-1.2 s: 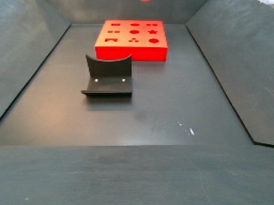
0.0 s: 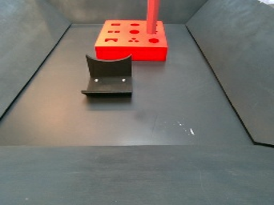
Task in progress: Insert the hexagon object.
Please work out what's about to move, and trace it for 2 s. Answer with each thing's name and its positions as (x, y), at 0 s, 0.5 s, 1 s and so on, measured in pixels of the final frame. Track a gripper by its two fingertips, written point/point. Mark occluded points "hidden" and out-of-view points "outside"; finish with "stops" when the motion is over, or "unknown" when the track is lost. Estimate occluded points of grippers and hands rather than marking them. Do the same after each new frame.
red hexagonal peg: (153, 14) (153, 16) (157, 20) (156, 21) (155, 24)
robot gripper: outside outside outside (151, 5)/(164, 6) (150, 15)/(163, 16)

